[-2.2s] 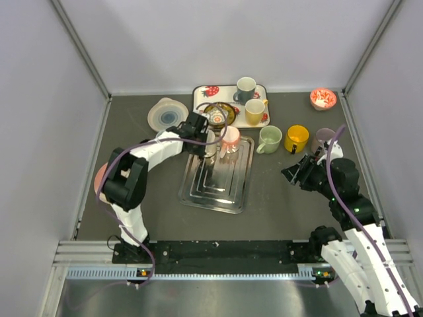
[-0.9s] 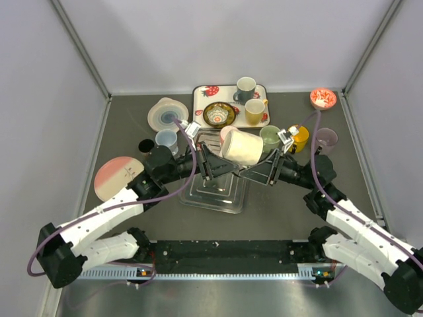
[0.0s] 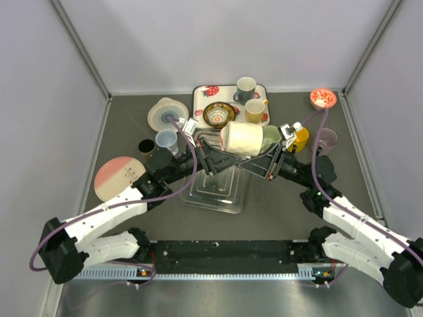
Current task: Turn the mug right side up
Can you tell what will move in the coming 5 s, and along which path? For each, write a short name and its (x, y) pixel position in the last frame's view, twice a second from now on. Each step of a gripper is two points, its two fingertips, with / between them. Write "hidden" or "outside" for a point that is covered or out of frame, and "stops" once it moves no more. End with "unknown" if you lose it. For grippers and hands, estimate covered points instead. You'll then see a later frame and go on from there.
cream mug with black handle: (243, 139) (242, 141) (246, 145) (305, 138) (350, 133) hidden (355, 151) (354, 148) (354, 148) hidden (354, 148)
robot's left gripper: (241, 158)/(242, 159) (240, 160)/(241, 161) (234, 164)/(237, 166) (208, 156)/(212, 159) (205, 165)/(211, 166) (200, 172)/(206, 172) (201, 176)/(208, 176) (202, 178)/(209, 177) (198, 175)/(210, 174) (190, 157)/(209, 158) (205, 150)/(222, 156)
robot's right gripper: (238, 163)/(238, 163) (238, 165)/(238, 164) (244, 168)/(244, 168) (287, 151)/(289, 151) (344, 160)/(345, 161) (349, 165)/(351, 167) (344, 163)/(345, 164) (341, 158)/(345, 160) (343, 147)/(355, 158) (311, 152)/(323, 162) (279, 157)/(291, 160)

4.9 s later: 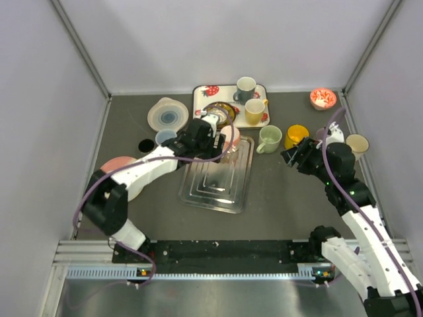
pink mug: (229, 139) (229, 139) (229, 139) (229, 139) (228, 138) (225, 142) (235, 145) (242, 146) (243, 147) (241, 144) (250, 147)
robot's left gripper: (202, 149)/(220, 155) (212, 143)/(228, 149) (215, 144)/(227, 149) (221, 144)/(226, 147) (222, 147)/(222, 147) (217, 149)/(218, 149) (230, 159)/(231, 159) (234, 161)/(235, 161) (236, 163)/(237, 163) (236, 161)/(236, 161) (217, 162)/(221, 166)
robot's right gripper: (282, 153)/(295, 157) (276, 165)/(288, 167) (276, 166)/(288, 168) (276, 166)/(288, 169) (276, 167)/(288, 170) (259, 176)/(267, 176) (240, 183)/(244, 180) (238, 172)/(239, 171) (236, 168)/(234, 168) (236, 166)/(235, 166) (240, 170)/(241, 169)

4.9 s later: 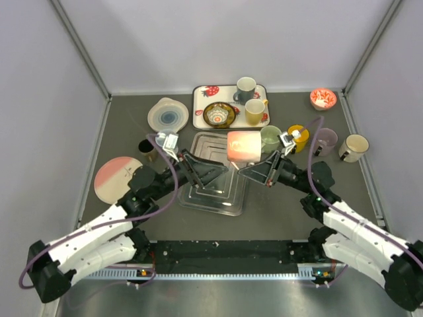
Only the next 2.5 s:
pink mug: (244, 147) (281, 146) (283, 174) stops
robot's left gripper: (223, 164)/(227, 167) (194, 166)/(203, 168) (187, 178)/(199, 177) (187, 184)/(199, 183) (187, 185)/(199, 184) (186, 188)/(201, 186)
robot's right gripper: (239, 170)/(239, 170) (277, 165)/(279, 165) (286, 192)/(288, 192) (282, 186)/(284, 187) (273, 186)/(290, 189) (266, 172)/(290, 171)

